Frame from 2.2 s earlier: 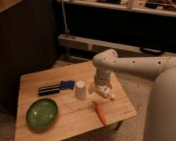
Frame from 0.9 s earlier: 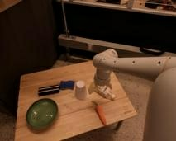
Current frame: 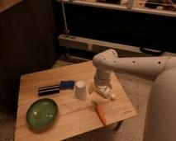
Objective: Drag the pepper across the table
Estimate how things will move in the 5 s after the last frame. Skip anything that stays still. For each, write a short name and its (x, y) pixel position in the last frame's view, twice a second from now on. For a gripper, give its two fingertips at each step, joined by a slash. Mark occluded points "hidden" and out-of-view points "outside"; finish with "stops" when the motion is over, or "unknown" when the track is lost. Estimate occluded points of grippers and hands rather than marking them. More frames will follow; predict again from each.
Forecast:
robot's right gripper: (90, 92)/(108, 87) (90, 92)/(108, 87) (90, 96)/(108, 90) (90, 101)/(107, 95) (93, 105)/(110, 100) (93, 109)/(110, 104) (93, 112)/(110, 106) (94, 112)/(106, 107) (93, 112)/(105, 107) (96, 111)/(104, 108) (95, 110)/(103, 107)

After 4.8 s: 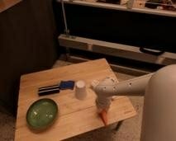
orange pepper: (103, 114) (100, 114) (98, 112) (93, 111) (92, 110) (90, 109) (87, 108) (84, 108) (82, 107) (77, 106) (73, 104)
robot's right gripper: (96, 111)/(104, 108) (93, 110)/(101, 107) (92, 109)/(99, 106) (86, 107)/(94, 104) (85, 107)/(93, 103) (83, 106)/(90, 102) (78, 106)/(85, 102) (78, 106)/(84, 102) (76, 106)/(83, 102) (69, 105)/(76, 100) (68, 102)/(71, 99)

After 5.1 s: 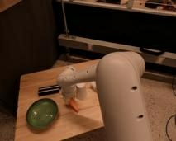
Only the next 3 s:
orange pepper: (72, 103) (68, 101) (66, 100) (65, 99) (63, 98) (60, 97) (60, 96)
black striped block: (49, 90) (49, 90) (49, 90) (49, 91) (48, 90) (46, 90) (45, 89)
robot's right gripper: (67, 101)/(70, 99) (64, 100)/(67, 97) (62, 98)/(65, 96) (61, 98)/(63, 95) (60, 97)/(63, 95) (57, 95)/(59, 92) (56, 94)/(58, 91)

